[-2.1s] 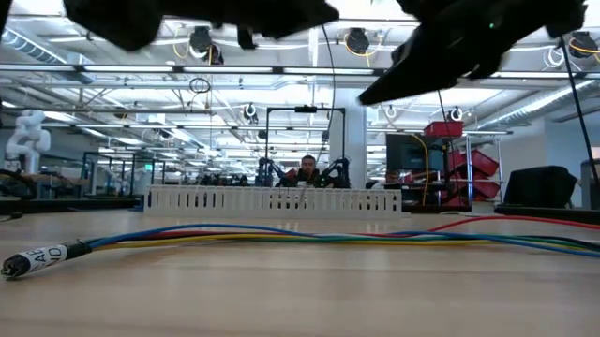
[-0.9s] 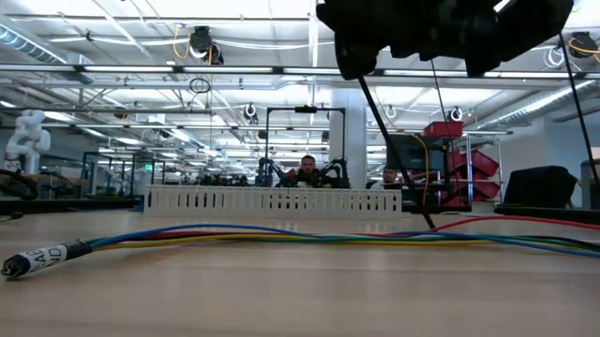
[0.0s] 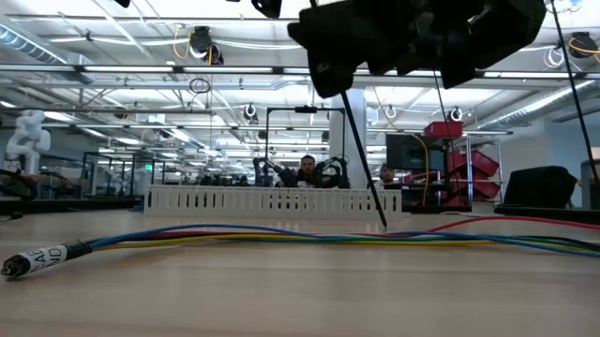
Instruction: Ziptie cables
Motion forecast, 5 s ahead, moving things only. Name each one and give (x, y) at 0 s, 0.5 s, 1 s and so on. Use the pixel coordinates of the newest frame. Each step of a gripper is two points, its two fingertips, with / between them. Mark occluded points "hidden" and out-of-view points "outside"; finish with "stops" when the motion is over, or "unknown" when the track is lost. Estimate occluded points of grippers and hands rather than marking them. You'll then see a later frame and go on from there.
black zip tie: (348, 110) (328, 110) (340, 113) (348, 123) (343, 120) (338, 117) (337, 117) (337, 118) (337, 120) (360, 124) (359, 110)
robot's left gripper: outside outside outside outside (250, 17)/(254, 9) (274, 20)/(278, 6) (286, 15)/outside (285, 29)/(289, 13) (286, 35)/(292, 20) (300, 39)/(300, 38) (289, 2)/(289, 2)
robot's right gripper: (302, 18)/(293, 28) (286, 45)/(286, 45) (285, 56)/(285, 56) (276, 65)/(276, 65) (273, 36)/(273, 36) (273, 39)/(273, 39) (273, 45)/(273, 45) (274, 47)/(274, 47) (277, 58)/(277, 58) (278, 59)/(278, 59) (283, 95)/(284, 96)

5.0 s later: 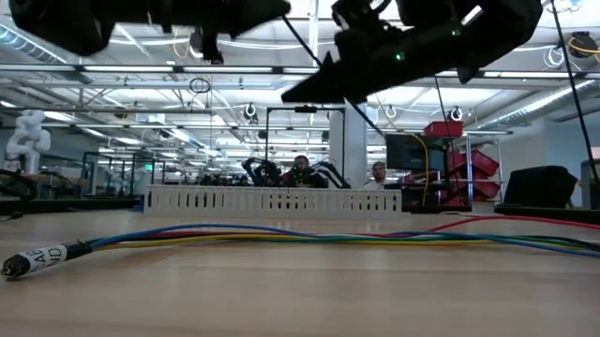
black zip tie: (359, 110) (307, 66) (278, 163) (233, 164) (224, 168) (223, 174) (223, 183) (226, 193) (240, 206) (262, 230) (263, 232)
robot's left gripper: (289, 2)/(289, 2) outside (264, 59)/(264, 59) (234, 64)/(234, 64) (230, 39)/(230, 39) (255, 99)/(255, 99) (244, 86)/(244, 86) (234, 124)/(234, 124) (235, 122)/(235, 122) (240, 130)/(240, 130) (238, 134)/(238, 134)
robot's right gripper: (283, 95)/(284, 96) (359, 91)/(348, 108) (379, 142)/(382, 140) (376, 139)/(380, 137) (374, 137)/(378, 135) (376, 136)/(379, 134) (380, 141)/(379, 140) (387, 146)/(369, 144) (374, 170)/(349, 164) (391, 213)/(362, 194) (479, 225)/(424, 203)

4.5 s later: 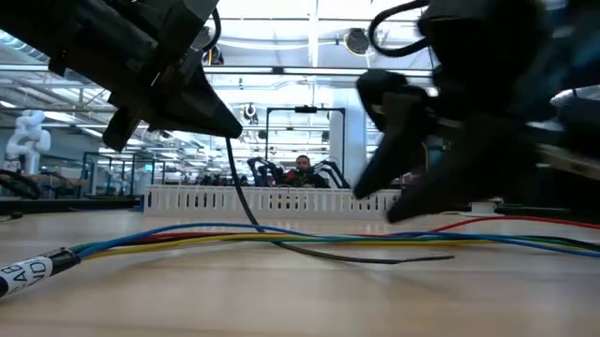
black zip tie: (262, 230) (263, 232) (263, 233) (264, 233) (264, 232) (262, 230) (258, 197) (254, 157) (257, 155) (267, 169) (267, 170)
multicolored cable bundle: (302, 239) (301, 239) (301, 240) (301, 240) (301, 240) (301, 240) (302, 234) (302, 227) (301, 231) (301, 239) (302, 238)
robot's left gripper: (240, 130)/(240, 130) (238, 134)/(238, 134) (238, 133)/(238, 133) (238, 132)/(238, 132) (241, 129)/(241, 129) (242, 127)/(242, 127) (247, 122)/(247, 122) (256, 84)/(256, 84) (266, 135)/(266, 135) (277, 131)/(277, 131) (277, 131)/(277, 131)
robot's right gripper: (391, 213)/(362, 194) (479, 225)/(424, 203) (468, 272)/(419, 242) (425, 238)/(384, 213) (374, 253)/(341, 227) (344, 243)/(321, 223) (315, 226)/(315, 226) (271, 123)/(271, 123) (259, 111)/(259, 111) (271, 141)/(271, 141) (271, 154)/(271, 154)

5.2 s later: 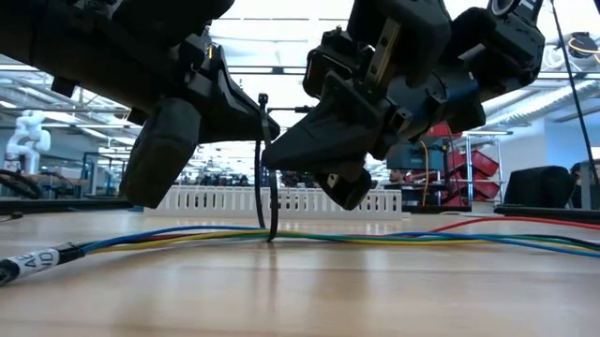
black zip tie: (266, 170) (266, 171) (264, 171) (261, 171) (257, 172) (256, 177) stops
robot's left gripper: (277, 131)/(277, 131) (276, 131)/(276, 131) (277, 134)/(277, 134) (270, 143)/(270, 143) (263, 147)/(263, 147) (264, 152)/(264, 152) stops
robot's right gripper: (268, 156)/(268, 156) (269, 153)/(269, 153) (267, 149)/(267, 149) (260, 147)/(260, 147) (253, 134)/(253, 134) (256, 104)/(253, 120) (255, 92)/(252, 112) (263, 133)/(262, 150) (256, 100)/(256, 116) (253, 92)/(252, 109) (251, 90)/(250, 107)

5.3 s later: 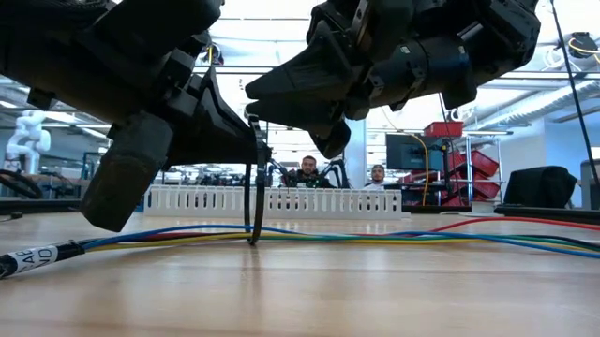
black zip tie: (255, 179) (256, 177) (257, 178) (259, 177) (260, 171) (259, 163) (259, 179) (266, 179) (271, 179) (268, 182) (267, 183)
multicolored cable bundle: (303, 238) (303, 238) (303, 238) (302, 237) (301, 236) (300, 236) (301, 240) (310, 243) stops
robot's left gripper: (268, 155)/(268, 155) (275, 149)/(275, 149) (275, 150)/(275, 150) (273, 156)/(273, 156) (271, 185)/(271, 185) (267, 195)/(267, 195) (268, 213)/(268, 225) (250, 135)/(253, 125) (245, 135)/(258, 118) (254, 153)/(272, 133) (262, 160)/(280, 138)
robot's right gripper: (250, 91)/(250, 107) (252, 97)/(252, 114) (255, 113)/(255, 113) (249, 101)/(249, 101) (245, 86)/(245, 86) (256, 51)/(256, 51) (258, 85)/(258, 85) (259, 90)/(259, 90) (260, 90)/(260, 90) (264, 90)/(264, 90) (268, 95)/(268, 95)

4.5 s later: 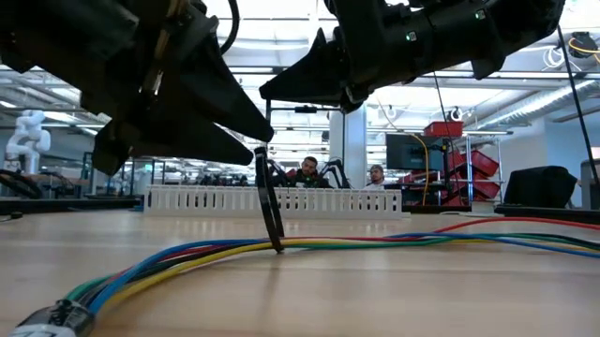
black zip tie: (268, 182) (267, 182) (266, 183) (263, 183) (262, 162) (248, 153) (251, 157) (261, 183) (278, 181) (277, 182) (272, 174)
multicolored cable bundle: (312, 244) (311, 244) (310, 244) (303, 241) (299, 232) (296, 233) (296, 248) (296, 250) (301, 246) (303, 244) (306, 242)
robot's left gripper: (252, 154)/(271, 134) (262, 159)/(281, 136) (255, 174)/(272, 156) (262, 167)/(264, 165) (254, 169)/(256, 168) (224, 188)/(225, 187) (207, 241)/(208, 241) (207, 240)/(208, 240) (231, 228)/(232, 228) (234, 221)/(235, 221) (222, 226)/(222, 226)
robot's right gripper: (264, 90)/(264, 90) (268, 95)/(268, 95) (268, 95)/(268, 95) (269, 93)/(269, 93) (277, 41)/(277, 41) (295, 43)/(295, 43) (300, 21)/(300, 21) (331, 35)/(327, 43) (280, 179)/(280, 185) (257, 276)/(268, 264) (277, 287)/(277, 287)

